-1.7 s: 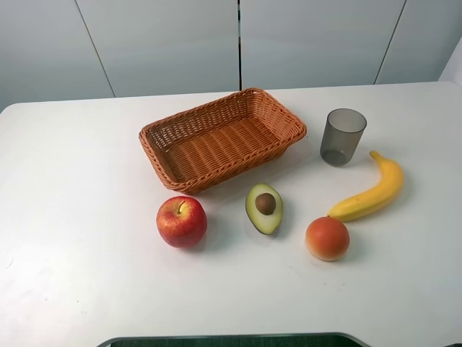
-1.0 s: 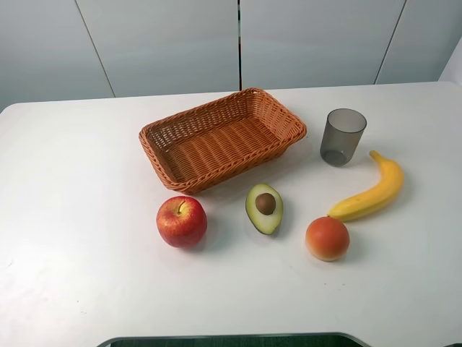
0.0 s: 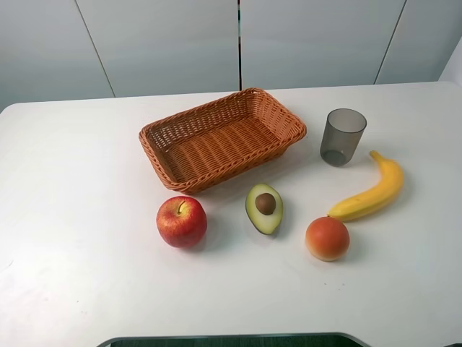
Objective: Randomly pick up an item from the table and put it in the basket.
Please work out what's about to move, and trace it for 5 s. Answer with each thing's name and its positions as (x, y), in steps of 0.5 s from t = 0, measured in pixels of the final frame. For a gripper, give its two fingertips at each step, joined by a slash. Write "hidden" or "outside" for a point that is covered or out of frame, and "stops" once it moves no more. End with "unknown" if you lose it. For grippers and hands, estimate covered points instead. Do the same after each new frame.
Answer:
black robot gripper: outside outside (380, 132)/(446, 121) (328, 152)/(394, 136) (267, 179)/(331, 159) (246, 194)/(305, 176) (235, 201)/(293, 189) (232, 207)/(288, 199) (238, 213)/(287, 206) (245, 218)/(286, 212) (249, 218)/(282, 213)

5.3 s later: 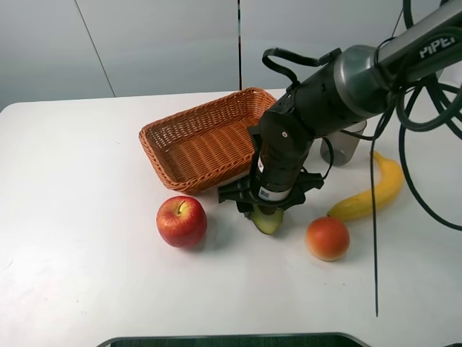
green avocado half: (266, 210) (256, 159) (245, 108) (225, 114) (227, 125) (219, 120) stops
black robot gripper: (249, 218)/(282, 213) (235, 167)/(272, 159) (222, 116)/(262, 105) (207, 122)/(241, 110) (213, 134)/(242, 121) (203, 140)/(249, 117) (252, 118)/(307, 107) (336, 107)/(390, 103) (412, 108)/(461, 103) outside outside

